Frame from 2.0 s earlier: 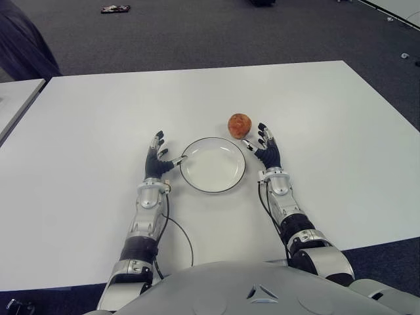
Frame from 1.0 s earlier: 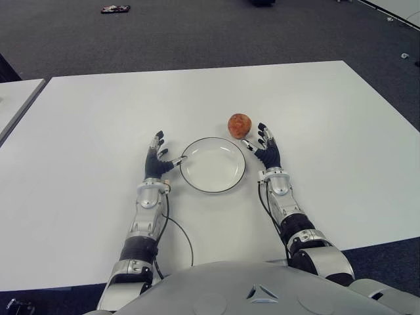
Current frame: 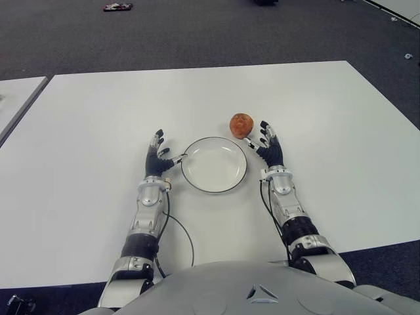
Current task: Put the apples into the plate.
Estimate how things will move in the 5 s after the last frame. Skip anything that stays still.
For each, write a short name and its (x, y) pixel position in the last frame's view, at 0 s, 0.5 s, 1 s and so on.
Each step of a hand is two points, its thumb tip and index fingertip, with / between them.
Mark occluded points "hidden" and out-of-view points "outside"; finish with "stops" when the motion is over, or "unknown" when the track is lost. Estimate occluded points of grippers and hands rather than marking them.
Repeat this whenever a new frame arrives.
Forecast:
right robot hand: (244, 138)/(262, 121) (257, 91)/(288, 65) (247, 64)/(275, 29) (224, 61)/(246, 20) (215, 78)/(234, 40) (210, 99)/(226, 66) (216, 119)/(229, 87) (221, 125)/(234, 94) (224, 128)/(237, 97) (227, 135)/(238, 104) (224, 139)/(233, 110)

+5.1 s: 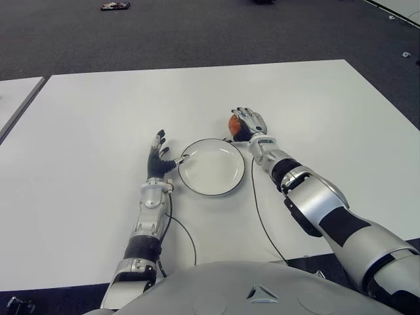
red apple: (240, 126) (239, 127) (239, 127) (239, 127) (239, 127) (241, 127) (243, 128) (244, 129) (245, 129) (245, 129) (248, 125)
right robot hand: (224, 140)/(232, 111) (223, 142)/(231, 112) (223, 142)/(230, 113) (223, 142)/(229, 114) (223, 142)/(230, 114) (226, 143)/(232, 114) (233, 139)/(237, 114) (234, 139)/(238, 115) (234, 139)/(238, 115) (235, 139)/(239, 116) (237, 133)/(244, 111)

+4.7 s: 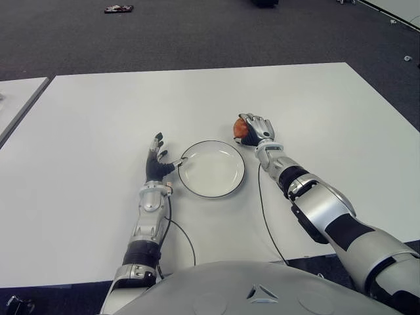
red apple: (245, 129) (250, 121) (249, 98) (244, 78) (231, 72) (216, 76) (205, 100) (200, 129) (200, 142) (202, 151) (202, 155)
left robot hand: (187, 158)/(161, 133) (185, 157)/(159, 132) (185, 156)/(159, 132) (185, 156)/(160, 131) (186, 156)/(160, 131) (187, 155)/(160, 131) (186, 155)/(160, 131) (183, 155)/(157, 130) (179, 154)/(152, 130) (177, 154)/(149, 131) (177, 154)/(148, 131)
right robot hand: (235, 138)/(240, 116) (239, 129)/(248, 108) (237, 106)/(250, 82) (231, 89)/(244, 60) (219, 85)/(228, 52) (206, 92)/(209, 56) (199, 117)/(194, 82) (197, 146)/(186, 115) (199, 159)/(185, 131) (201, 168)/(186, 140) (202, 171)/(186, 146)

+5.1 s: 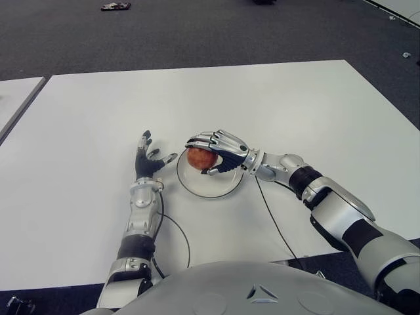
red apple: (202, 156) (203, 156) (208, 159) (211, 166) (208, 166) stops
right robot hand: (202, 172)/(186, 146) (203, 172)/(187, 146) (208, 175)/(191, 152) (210, 186)/(186, 150) (210, 185)/(186, 149) (210, 178)/(189, 141) (212, 147)/(200, 107) (225, 105)/(235, 62) (237, 104)/(254, 78) (244, 111)/(261, 96) (245, 122)/(262, 107)

